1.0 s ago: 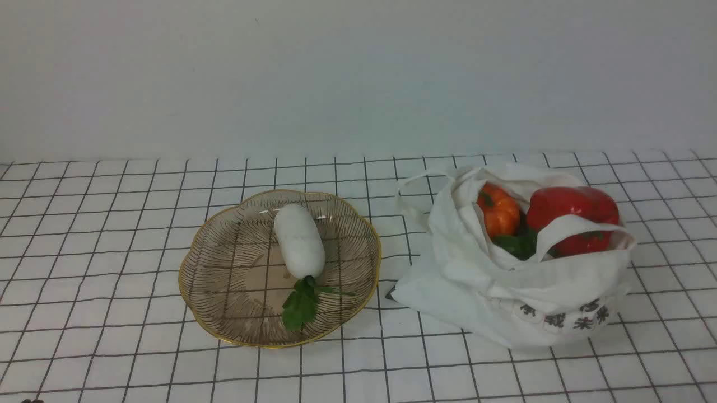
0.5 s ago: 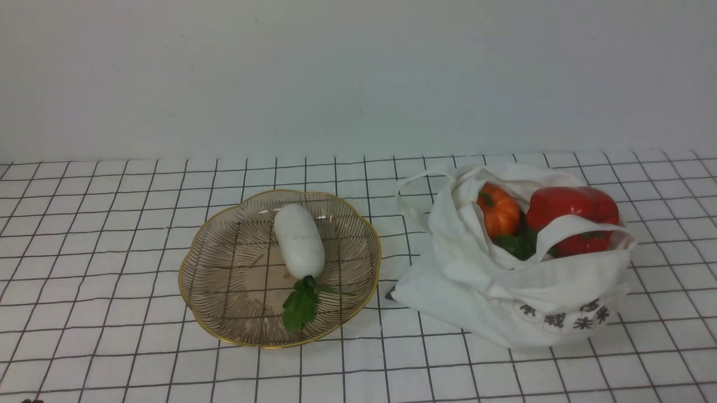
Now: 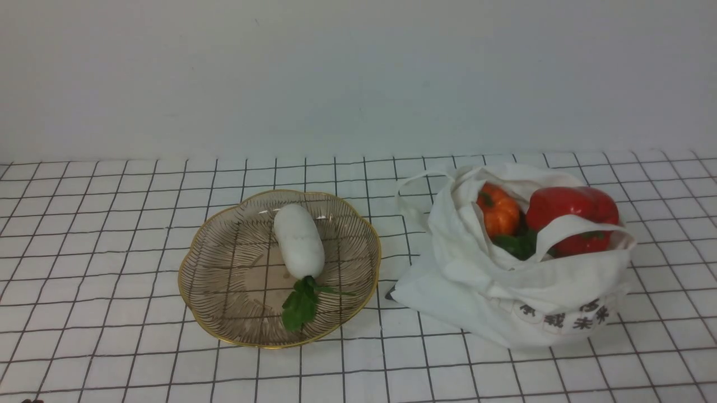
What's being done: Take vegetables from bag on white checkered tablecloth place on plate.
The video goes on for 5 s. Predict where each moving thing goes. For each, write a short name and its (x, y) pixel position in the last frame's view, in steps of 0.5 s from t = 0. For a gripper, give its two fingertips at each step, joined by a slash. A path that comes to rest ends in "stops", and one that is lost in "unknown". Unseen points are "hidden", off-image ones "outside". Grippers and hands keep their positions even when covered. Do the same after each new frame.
red bell pepper: (574, 221) (574, 221) (574, 221) (574, 221) (569, 202) (559, 157) (549, 111) (431, 154) (311, 251) (295, 294) (280, 301)
robot's right gripper: outside outside outside (632, 159)/(640, 158) (547, 190)/(604, 184) (542, 212)/(594, 204) (547, 106)/(606, 101) (438, 105)/(491, 91) (281, 262)/(325, 234) (273, 280)/(320, 251) (347, 144)/(387, 112)

